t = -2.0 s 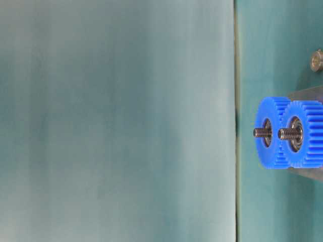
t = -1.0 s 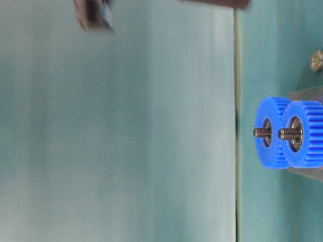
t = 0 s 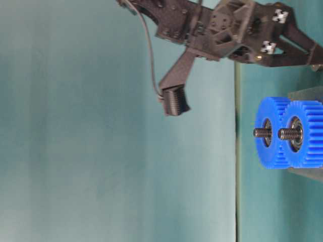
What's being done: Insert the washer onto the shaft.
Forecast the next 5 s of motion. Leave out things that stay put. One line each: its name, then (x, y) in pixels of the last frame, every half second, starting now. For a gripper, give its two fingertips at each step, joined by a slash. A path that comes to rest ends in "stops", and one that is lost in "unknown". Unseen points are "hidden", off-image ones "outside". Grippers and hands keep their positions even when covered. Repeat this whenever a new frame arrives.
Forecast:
small metal washer: (317, 60) (317, 60) (317, 60) (297, 61) (229, 114) (249, 127) (254, 132) (259, 131) (265, 132) stops
robot's right gripper: outside/(298, 63) outside/(302, 66) (320, 70)/(310, 69) (291, 73)/(282, 72) (223, 130)/(219, 125) (247, 138)/(241, 134) (252, 142)/(245, 138) (257, 141)/(249, 137) (262, 138)/(248, 130) (247, 131)/(228, 122) (275, 60)/(250, 64)

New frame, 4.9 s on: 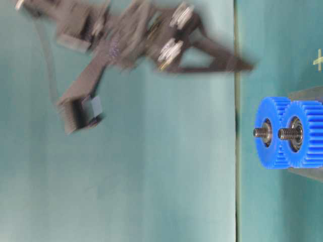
small metal washer: hidden hidden hidden hidden hidden (276, 83) (276, 115) (280, 134) (285, 134) (286, 134) (296, 134)
robot's right gripper: (252, 74)/(232, 74) outside/(303, 52) outside outside outside (272, 93)/(263, 91) (270, 138)/(260, 134) (282, 144)/(272, 139) (284, 144)/(274, 139) (285, 140)/(274, 135) (287, 138)/(261, 129)

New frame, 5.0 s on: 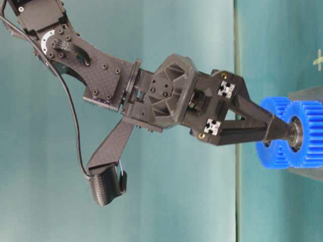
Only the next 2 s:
robot's right gripper: (287, 138)/(261, 129) (261, 140)/(240, 130) (239, 105)/(222, 102) (238, 86)/(221, 87) (239, 87)/(222, 88)

